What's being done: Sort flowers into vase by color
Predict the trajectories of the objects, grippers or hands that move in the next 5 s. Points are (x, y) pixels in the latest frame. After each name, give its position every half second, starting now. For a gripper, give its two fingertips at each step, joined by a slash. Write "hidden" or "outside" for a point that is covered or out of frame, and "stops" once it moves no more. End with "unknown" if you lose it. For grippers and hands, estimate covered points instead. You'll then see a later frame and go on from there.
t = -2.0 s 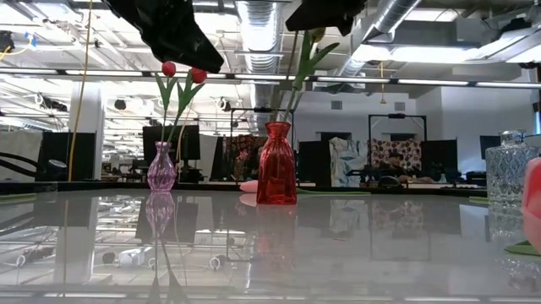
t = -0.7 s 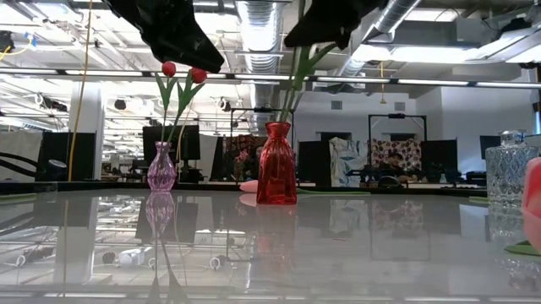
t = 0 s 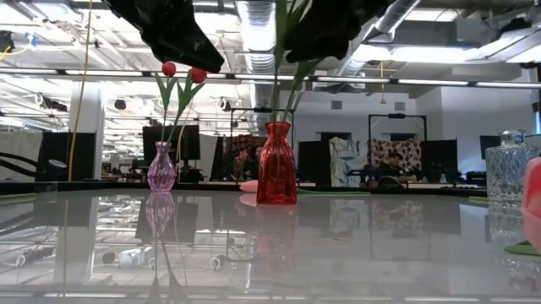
orange tulip: (282, 46) (298, 48) (311, 50) stops
orange-pink tulip: (10, 198) (10, 198) (10, 198) (10, 198) (10, 198) (10, 198) (10, 198) (10, 198) (13, 198) (34, 203) (42, 204)
robot's left gripper: (219, 71)/(222, 65) (218, 72)/(220, 66) (218, 72)/(220, 66) (218, 72)/(219, 65) (218, 72)/(219, 65) (202, 71)/(194, 55) (5, 108)/outside outside outside outside (74, 146)/(39, 136)
robot's right gripper: (285, 45)/(288, 59) (335, 58)/(332, 74) (373, 68)/(369, 82) (428, 69)/(418, 87) outside/(511, 59) outside outside outside outside outside outside

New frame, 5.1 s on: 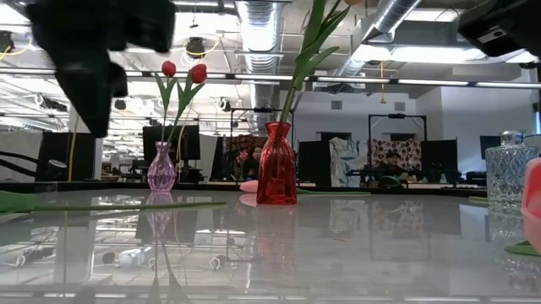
orange-pink tulip: (42, 204) (44, 204) (36, 181) (28, 157) (22, 133) (24, 110) (55, 79) (139, 72) (139, 69) (139, 68) (143, 64)
robot's left gripper: (96, 136)/(86, 120) (65, 176)/(74, 164) (56, 215)/(64, 212) (53, 213)/(53, 213) (66, 132)/(66, 132) outside (56, 82)/(56, 82) (249, 64)/(249, 64) (251, 61)/(251, 61) (251, 61)/(251, 61) (247, 57)/(247, 57)
robot's right gripper: outside outside outside outside outside outside/(537, 8) outside outside (299, 47)/(277, 20) (303, 76)/(289, 57) (303, 76)/(294, 66)

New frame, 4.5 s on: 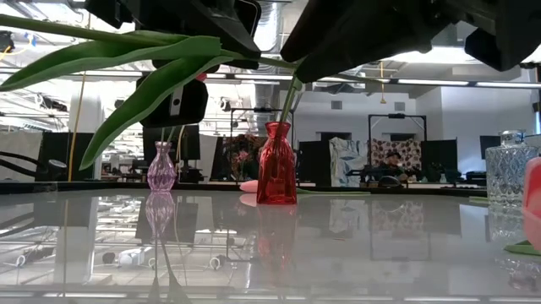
orange-pink tulip: (139, 68) (143, 64) (150, 55) (156, 46) hidden hidden hidden hidden hidden hidden (249, 25)
robot's left gripper: (251, 61)/(251, 61) (247, 57)/(247, 57) (245, 72)/(250, 40) outside outside outside outside outside outside outside outside
robot's right gripper: (303, 76)/(289, 57) (303, 76)/(294, 66) (313, 72)/(312, 72) outside outside outside outside outside outside outside outside

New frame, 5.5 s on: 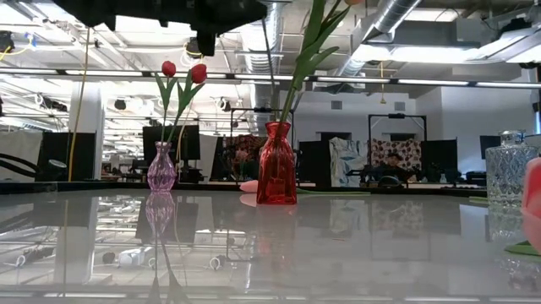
orange-pink tulip: (265, 25) (265, 34) (270, 41) (272, 51) (270, 60) (265, 67) (257, 75) stops
pink tulip: (533, 204) (533, 204) (533, 204) (533, 204) (533, 204) (533, 204) (533, 204) (533, 204) (533, 204) (533, 204) (522, 131)
robot's left gripper: (266, 13)/(266, 13) (268, 26)/(268, 26) (272, 42)/(272, 42) (283, 71)/(283, 71) (280, 84)/(280, 84) (272, 103)/(275, 97) (226, 112)/(226, 106) (181, 103)/(173, 96) (143, 57)/(127, 48) (143, 51)/(124, 35) (146, 10)/outside

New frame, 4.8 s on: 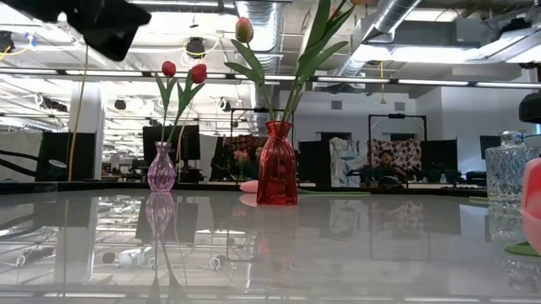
pink tulip: (533, 204) (507, 21) (499, 19) (456, 15) (456, 16) (456, 22) (454, 29) (452, 36) (450, 43) (448, 51) (447, 51)
robot's left gripper: (146, 22)/outside (148, 2)/outside (164, 13)/outside (164, 14)/outside (163, 17)/outside (164, 15)/outside (164, 15)/outside (163, 15)/outside stops
robot's right gripper: outside outside outside outside (450, 13)/(450, 13) (451, 29)/(451, 29) (453, 44)/(453, 44) (454, 46)/(454, 47) (466, 59)/(466, 62) (494, 74)/(489, 80) (504, 78)/(493, 82)

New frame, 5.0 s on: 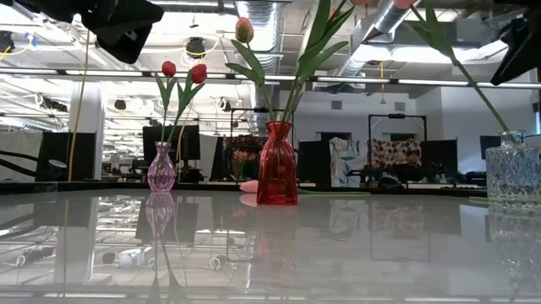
pink tulip: (447, 51) (446, 51) (445, 53) (443, 56) (441, 60) (447, 61) (464, 60) (481, 59) stops
robot's left gripper: (159, 14)/outside (159, 14)/outside (159, 15)/outside (157, 21)/outside (157, 21)/outside (157, 21)/outside (157, 21)/outside (155, 20)/outside (154, 27)/(132, 4) (165, 36)/(146, 15) (163, 66)/(146, 51)
robot's right gripper: (504, 78)/(493, 82) (482, 89)/(476, 88) (469, 97)/(468, 94) (462, 91)/(464, 90) (462, 83)/(462, 83) (470, 87)/(470, 87) (492, 82)/(492, 82) (519, 86)/(518, 87) outside outside/(537, 57) outside/(501, 0)

